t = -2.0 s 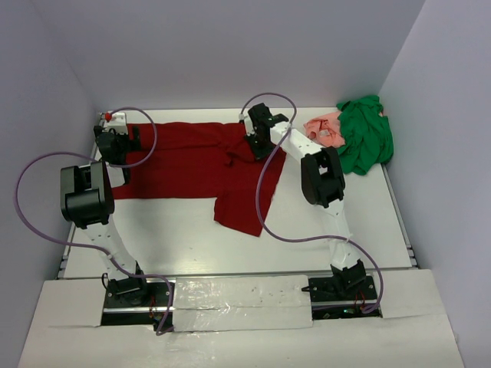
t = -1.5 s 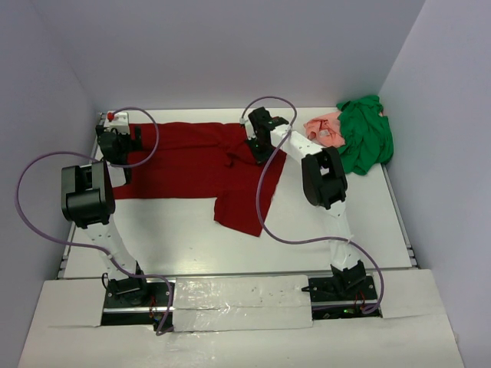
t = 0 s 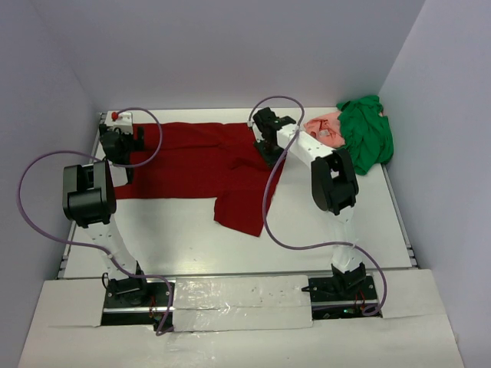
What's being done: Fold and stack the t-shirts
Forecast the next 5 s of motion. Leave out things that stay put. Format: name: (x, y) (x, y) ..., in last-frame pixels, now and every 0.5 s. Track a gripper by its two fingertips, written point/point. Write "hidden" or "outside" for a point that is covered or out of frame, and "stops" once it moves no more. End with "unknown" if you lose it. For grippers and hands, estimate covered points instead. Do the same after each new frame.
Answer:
robot's left gripper: (113, 132)/(137, 134) (114, 135)/(138, 137) (104, 147)/(130, 150) (88, 193)/(113, 191) (95, 197)/(119, 194) (96, 199)/(119, 195) (93, 194)/(116, 190) (102, 190)/(113, 188) stops
robot's right gripper: (271, 168)/(276, 165) (255, 177)/(263, 172) (253, 193)/(259, 186) (266, 203)/(272, 195) (274, 204)/(281, 198) (275, 202)/(281, 196) (276, 201)/(282, 195) (277, 200)/(284, 194) (278, 203)/(284, 198) stops

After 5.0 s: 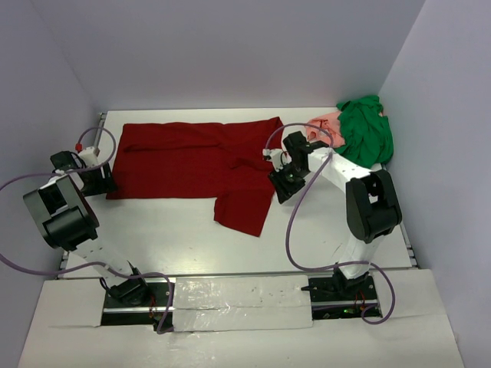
robot's left gripper: (101, 191)/(117, 188) (102, 192)/(117, 190) (108, 203)/(122, 200) (105, 203)/(118, 200) (104, 198)/(117, 195) (102, 192)/(114, 190) (104, 190)/(111, 188) (106, 192)/(116, 189) (91, 170)/(103, 167) (91, 197)/(102, 193) (99, 202)/(107, 198)
robot's right gripper: (280, 202)/(287, 197) (284, 200)/(291, 195) (284, 200)/(291, 195) (284, 200)/(291, 195) (284, 200)/(291, 195) (284, 201)/(291, 196) (286, 201)/(292, 197) (285, 195)/(291, 190) (288, 154)/(297, 149) (293, 151)/(303, 147) (293, 151)/(303, 147)

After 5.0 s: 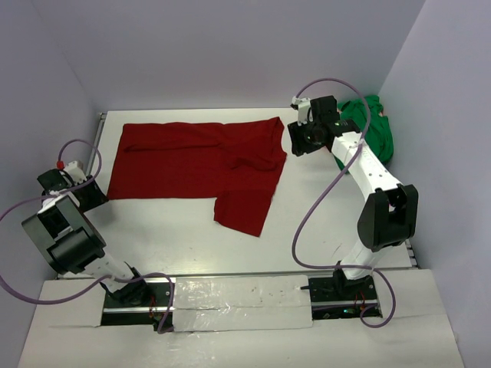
robot's left gripper: (98, 203)/(107, 199) (101, 202)/(109, 198) (103, 200)/(111, 197) (106, 196)/(112, 194) (109, 193)/(109, 193) (109, 193)/(109, 193) (109, 193)/(109, 193) (109, 194)/(109, 194) (109, 194)/(109, 194) (109, 194)/(109, 194) (102, 183)/(102, 183)
robot's right gripper: (293, 151)/(303, 148) (294, 150)/(304, 146) (294, 149)/(304, 145) (292, 151)/(302, 147) (290, 151)/(300, 147) (276, 212)/(283, 203) (262, 226)/(268, 215) (255, 234)/(260, 221) (255, 234)/(256, 232) (256, 230)/(256, 230) (263, 191)/(263, 191)

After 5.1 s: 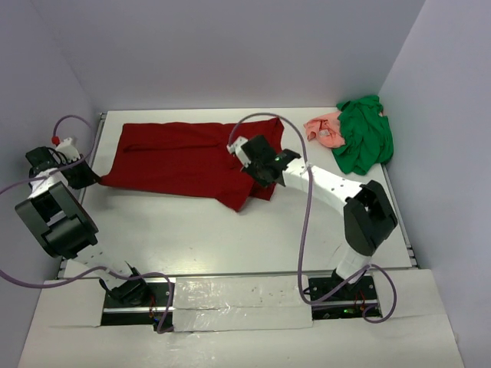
red t-shirt: (200, 160) (196, 154) (199, 147) (199, 146) (199, 146) (199, 146) (199, 146) (199, 146) (199, 146) (200, 152) (202, 162)
robot's left gripper: (100, 178)/(100, 178) (107, 161)/(107, 161) (118, 153)/(118, 153) (122, 150)/(122, 150) (108, 146)/(122, 144) (126, 152)/(141, 152) (131, 147)/(136, 146) (139, 137)/(142, 137) (142, 133)/(144, 132) (150, 145)/(151, 145) (154, 176)/(155, 176)
robot's right gripper: (263, 177)/(263, 177) (253, 148)/(253, 148) (265, 120)/(265, 120) (276, 123)/(276, 123) (269, 134)/(277, 128) (255, 157)/(263, 150) (255, 160)/(255, 160) (245, 142)/(245, 142) (248, 151)/(248, 151) (258, 144)/(258, 144) (263, 135)/(263, 135)

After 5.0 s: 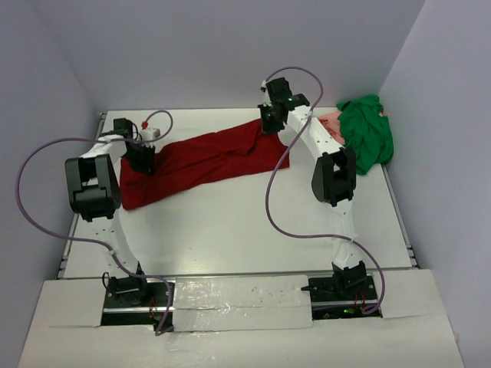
red t-shirt: (203, 163) (225, 179) (249, 185) (255, 188) stops
robot's left gripper: (154, 176)/(155, 176) (199, 223)/(199, 224) (252, 214)/(252, 215) (236, 245)/(236, 245) (238, 181)/(239, 184) (161, 125)/(166, 125) (152, 129)/(157, 128) (154, 131)/(158, 131) (157, 134)/(162, 134) (159, 136)/(163, 136) (161, 137)/(164, 137)
robot's right gripper: (263, 135)/(263, 135) (269, 120)/(269, 120) (274, 114)/(274, 114) (275, 115)/(275, 115) (258, 141)/(258, 141) (265, 135)/(265, 135) (263, 134)/(272, 132) (271, 139)/(277, 138) (266, 142)/(272, 141) (269, 145)/(279, 143) (272, 143)/(272, 143)

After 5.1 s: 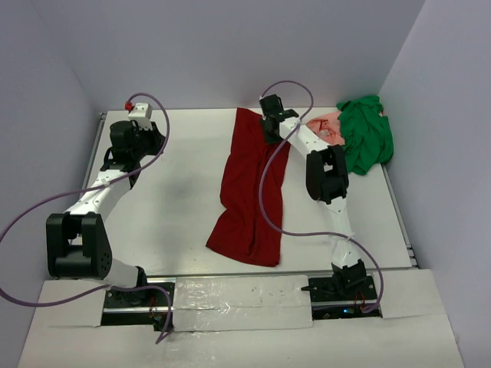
robot's left gripper: (161, 137)/(165, 138) (163, 138)/(166, 138) (163, 138)/(166, 138) (163, 138)/(166, 138) (164, 139)/(167, 139) (166, 141)/(169, 142) (167, 141)/(170, 142) (163, 140)/(168, 140) (195, 164)/(195, 164) (214, 201)/(214, 202) (221, 235)/(221, 235)
robot's right gripper: (271, 143)/(271, 143) (262, 146)/(271, 142) (263, 142)/(271, 138) (267, 139)/(267, 139) (259, 142)/(259, 142) (231, 146)/(231, 146) (215, 167)/(227, 157) (237, 192)/(246, 182) (249, 180)/(249, 180) (253, 149)/(253, 149) (264, 139)/(264, 139)

